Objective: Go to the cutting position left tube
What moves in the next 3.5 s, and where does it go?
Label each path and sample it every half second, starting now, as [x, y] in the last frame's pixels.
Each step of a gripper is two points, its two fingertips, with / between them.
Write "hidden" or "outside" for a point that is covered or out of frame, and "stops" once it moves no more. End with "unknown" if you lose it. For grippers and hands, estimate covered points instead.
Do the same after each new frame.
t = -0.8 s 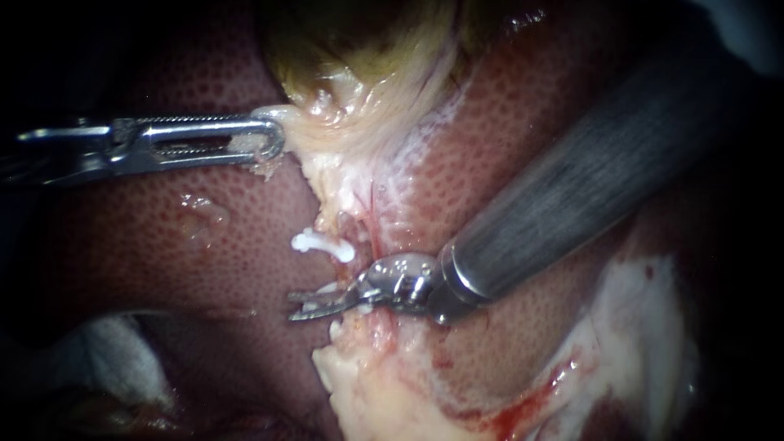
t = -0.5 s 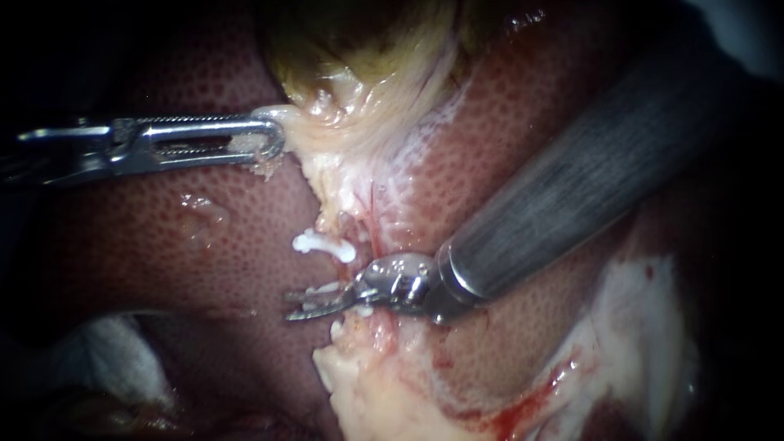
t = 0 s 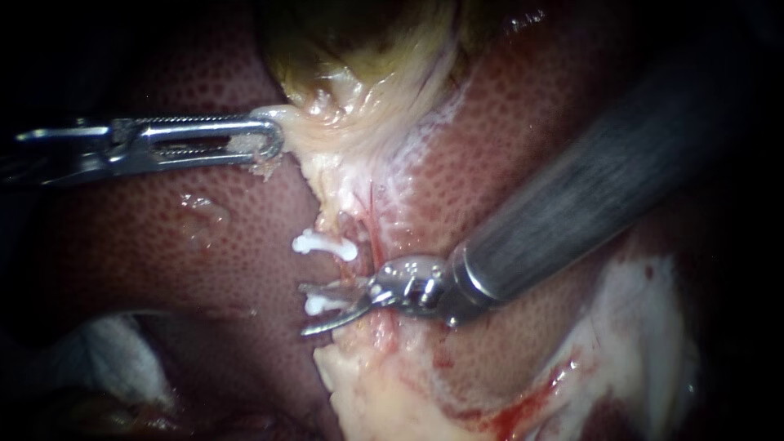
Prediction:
right gripper: [299, 287]/[301, 333] [354, 267]/[360, 316] [355, 262]/[349, 305] [322, 268]/[320, 312] [288, 273]/[290, 320] [278, 268]/[279, 315] stops

